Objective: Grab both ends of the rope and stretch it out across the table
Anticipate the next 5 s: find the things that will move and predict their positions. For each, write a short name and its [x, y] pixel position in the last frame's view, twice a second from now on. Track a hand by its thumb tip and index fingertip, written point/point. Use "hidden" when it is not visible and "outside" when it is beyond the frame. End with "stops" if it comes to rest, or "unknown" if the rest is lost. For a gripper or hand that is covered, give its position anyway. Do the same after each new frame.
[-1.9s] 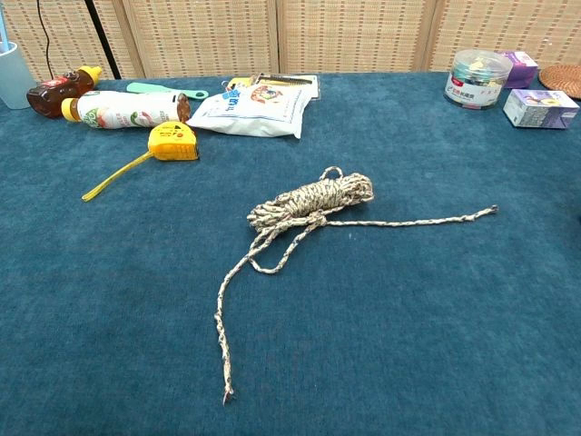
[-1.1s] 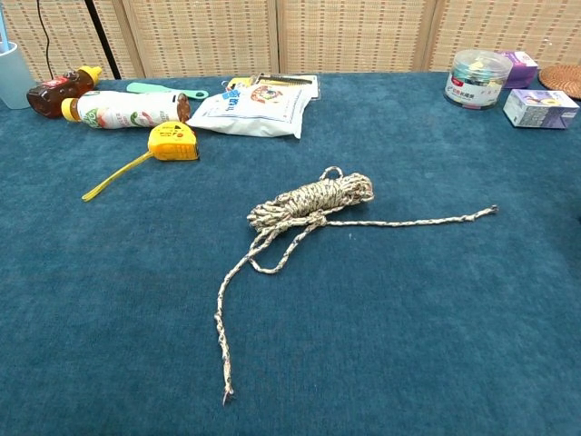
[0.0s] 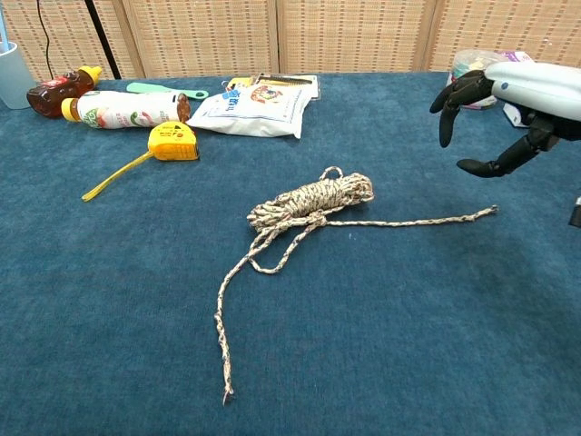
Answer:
right robot hand: [458, 163]/[444, 145] [441, 203]/[428, 187] [439, 213]/[429, 200] [443, 222]/[438, 211] [448, 225]/[442, 213] [446, 225]/[443, 218] [444, 223]/[441, 216] [443, 222]/[439, 215] [441, 217]/[437, 211] [440, 210]/[437, 204] [445, 208]/[441, 203]

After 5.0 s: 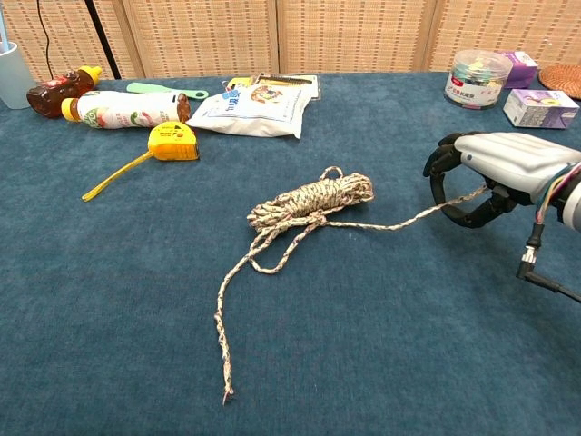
left robot hand: outside outside outside [0, 189]/[37, 159] [53, 234]/[91, 209] [83, 263]/[122, 241] [108, 274]/[142, 256] [145, 286]/[175, 270] [170, 290]/[196, 275] [187, 294]/[212, 280] [199, 300]/[223, 286]
right robot hand: [445, 208]/[441, 203] [442, 207]/[438, 202] [435, 211]/[431, 205] [438, 207]/[434, 202] [438, 207]/[434, 202] [439, 208]/[436, 203] [445, 208]/[441, 202] [450, 206]/[448, 200] [452, 206]/[448, 200] [456, 204]/[453, 198] [461, 203]/[458, 198]

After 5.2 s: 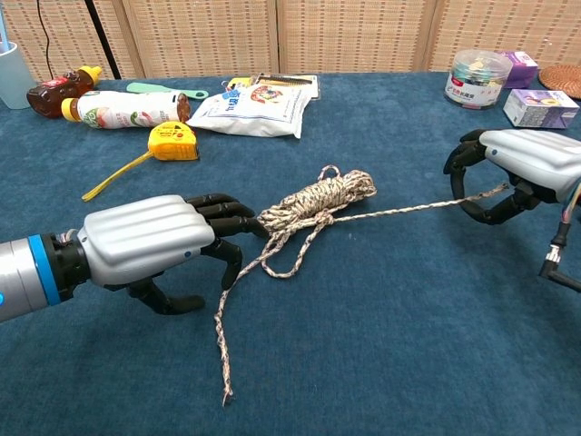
beige braided rope bundle: [318, 216] [320, 216] [322, 216] [322, 216] [322, 216] [322, 216] [319, 214] [312, 204] [304, 192] [284, 192] [281, 191]
left robot hand: [202, 302]/[226, 288] [214, 304]/[235, 292] [220, 305]/[237, 296] [221, 305]/[236, 297] [219, 301]/[226, 297] [217, 299]/[223, 296] [203, 280]/[210, 277] [160, 233]/[167, 229] [87, 184]/[94, 181] [8, 143]/[13, 140] outside
right robot hand: [463, 203]/[459, 198] [466, 203]/[462, 197] [467, 203]/[464, 197] [469, 202]/[466, 196] [469, 201]/[465, 195] [470, 201]/[466, 195] [466, 194]/[463, 189] [467, 170]/[463, 164] [490, 138]/[485, 133] [536, 108]/[532, 103] outside

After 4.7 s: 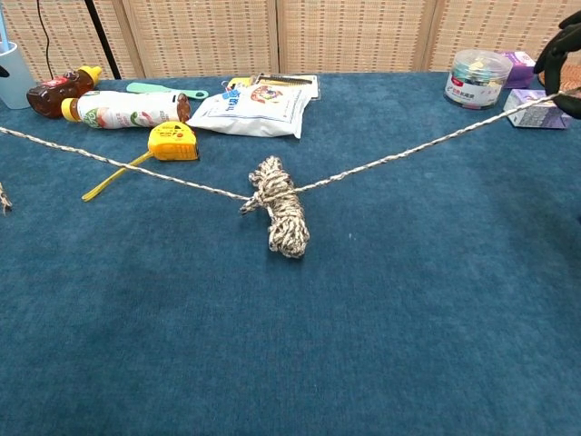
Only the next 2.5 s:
beige braided rope bundle: [281, 193] [281, 191] [283, 192] [284, 195] [283, 204] [280, 213]
left robot hand: [0, 130]/[0, 125] outside outside outside [27, 134]/[81, 31] outside
right robot hand: [556, 99]/[552, 94] outside outside [565, 60]/[560, 54] [494, 103]/[464, 18] [553, 88]/[556, 2]

